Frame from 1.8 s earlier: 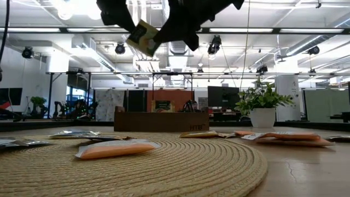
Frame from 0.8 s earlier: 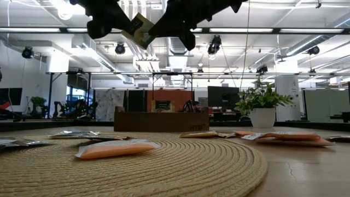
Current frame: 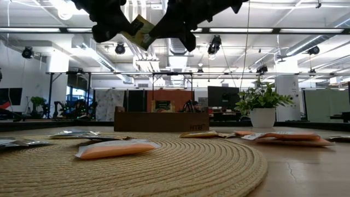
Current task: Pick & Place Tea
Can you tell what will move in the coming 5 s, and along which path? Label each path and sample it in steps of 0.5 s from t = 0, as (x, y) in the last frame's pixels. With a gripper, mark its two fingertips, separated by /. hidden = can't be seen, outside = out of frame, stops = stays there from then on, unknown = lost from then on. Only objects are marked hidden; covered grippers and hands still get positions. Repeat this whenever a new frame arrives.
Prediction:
green and yellow tea packet: (140, 32) (138, 43) (137, 72) (136, 100) (137, 108) (138, 114) stops
robot's left gripper: (134, 34)/(135, 33) (130, 43)/(130, 43) (127, 78)/(127, 78) (131, 94)/(131, 94) (133, 103)/(133, 103) (136, 103)/(135, 103) (137, 96)/(137, 96) (126, 73)/(126, 71) (89, 96)/(88, 92) (81, 105)/(79, 103) (65, 128)/(63, 127)
robot's right gripper: (150, 36)/(150, 36) (161, 51)/(166, 58) (185, 59)/(189, 65) (204, 59)/(208, 64) (211, 62)/(215, 67) (210, 60)/(214, 65) (210, 60)/(214, 65) (210, 62)/(214, 67) (201, 65)/(205, 72) (192, 69)/(197, 78) (141, 84)/(150, 95)

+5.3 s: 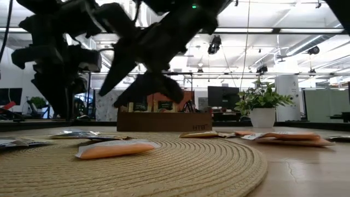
green and yellow tea packet: (75, 134) (76, 133) (77, 130) (76, 131) (76, 132) (76, 133) (76, 131) (75, 130) (74, 130) (106, 108) (133, 92)
robot's left gripper: (68, 120)/(65, 119) (68, 128)/(66, 127) (76, 124)/(74, 122) (77, 127)/(76, 125) (66, 133)/(64, 131) (75, 133)/(74, 131) (73, 131)/(72, 129) (75, 127)/(75, 123) (73, 129)/(73, 128) (103, 96)/(103, 96) (127, 82)/(127, 82)
robot's right gripper: (101, 94)/(113, 104) (80, 127)/(91, 133) (88, 138)/(99, 143) (88, 140)/(100, 144) (89, 140)/(100, 144) (92, 142)/(102, 145) (92, 142)/(102, 145) (92, 143)/(102, 145) (92, 143)/(102, 145) (127, 95)/(134, 97) (176, 68)/(182, 69)

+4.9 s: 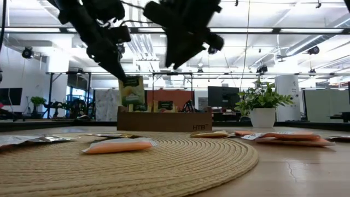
green and yellow tea packet: (132, 91) (137, 95) (139, 113) stops
robot's left gripper: (125, 82)/(125, 82) (131, 85)/(131, 85) (134, 101)/(134, 101) (135, 103)/(135, 103) (135, 99)/(135, 100) (131, 67)/(130, 62) (78, 76)/(72, 69) (41, 83)/(32, 74) (65, 65)/(56, 55) (124, 63)/(120, 48) (183, 81)/(185, 69)
robot's right gripper: (169, 67)/(175, 68) (198, 76)/(204, 77) (200, 79)/(205, 80) (201, 81)/(207, 82) (199, 82)/(204, 83) (181, 76)/(187, 80) (144, 75)/(151, 82) (169, 86)/(178, 90) (262, 90)/(273, 93) (333, 98)/(342, 100) (315, 103)/(315, 103)

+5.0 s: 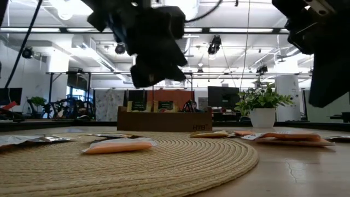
white and orange Tazo tea packet: (282, 136) (282, 136) (281, 136) (280, 137) (278, 137) (278, 137) (277, 137) (268, 136) (263, 135) (261, 131) (225, 110)
orange and white tea packet: (295, 141) (295, 141) (295, 141) (293, 141) (293, 141) (293, 141) (292, 141) (284, 141) (279, 140) (279, 140) (270, 137)
robot's left gripper: (183, 81)/(185, 69) (229, 98)/(238, 89) (224, 105)/(233, 97) (222, 106)/(231, 98) (225, 120)/(234, 112) (231, 129)/(244, 118) (233, 138)/(248, 125) (239, 139)/(254, 124) (239, 137)/(251, 126) (245, 128)/(246, 126) (214, 98)/(214, 97)
robot's right gripper: (315, 103)/(315, 103) (321, 130)/(321, 130) (322, 117)/(322, 117) (309, 143)/(309, 143) (307, 148)/(307, 148) (307, 149)/(307, 149) (305, 149)/(305, 149) (296, 147)/(297, 147) (292, 148)/(292, 148) (293, 148)/(293, 148) (293, 117)/(293, 117)

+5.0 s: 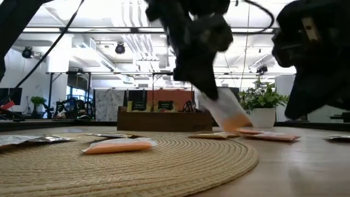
white and orange Tazo tea packet: (225, 110) (198, 70) (194, 86) (190, 101) (187, 112) (188, 113) (189, 115) (188, 116) stops
robot's left gripper: (214, 98)/(214, 97) (192, 63)/(192, 63) (187, 86)/(187, 86) (184, 95)/(184, 95) (183, 102)/(183, 103) (185, 101)/(183, 102) (182, 99)/(182, 101) (177, 99)/(177, 101) (210, 69)/(212, 68) (236, 95)/(238, 92) (244, 120)/(247, 118)
robot's right gripper: (293, 117)/(293, 117) (286, 92)/(286, 92) (288, 98)/(288, 98) (292, 105)/(292, 105) (292, 106)/(292, 106) (292, 106)/(292, 106) (293, 106)/(293, 106) (293, 106)/(293, 106) (298, 114)/(298, 114) (299, 113)/(300, 113) (285, 114)/(296, 121)

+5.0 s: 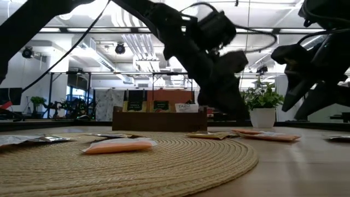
white and orange Tazo tea packet: (257, 132) (261, 132) (262, 132) (265, 131) (264, 130) (262, 128) (257, 119) (237, 87) (212, 74) (193, 80) (188, 86)
orange and white tea packet: (270, 137) (270, 137) (271, 137) (275, 137) (276, 137) (278, 138) (284, 138) stops
robot's left gripper: (244, 120)/(247, 118) (239, 131)/(243, 129) (247, 116)/(250, 115) (248, 136)/(252, 136) (248, 137)/(252, 137) (249, 138)/(252, 137) (242, 109)/(246, 106) (203, 22)/(208, 16) (158, 29)/(163, 22) (133, 34)/(136, 28) (135, 36)/(139, 31)
robot's right gripper: (285, 114)/(296, 121) (287, 130)/(299, 136) (287, 131)/(298, 136) (285, 131)/(297, 137) (273, 128)/(284, 133) (275, 130)/(279, 132) (265, 115)/(265, 115) (242, 76)/(242, 76) (216, 67)/(216, 67) (196, 69)/(196, 69) (193, 84)/(193, 84)

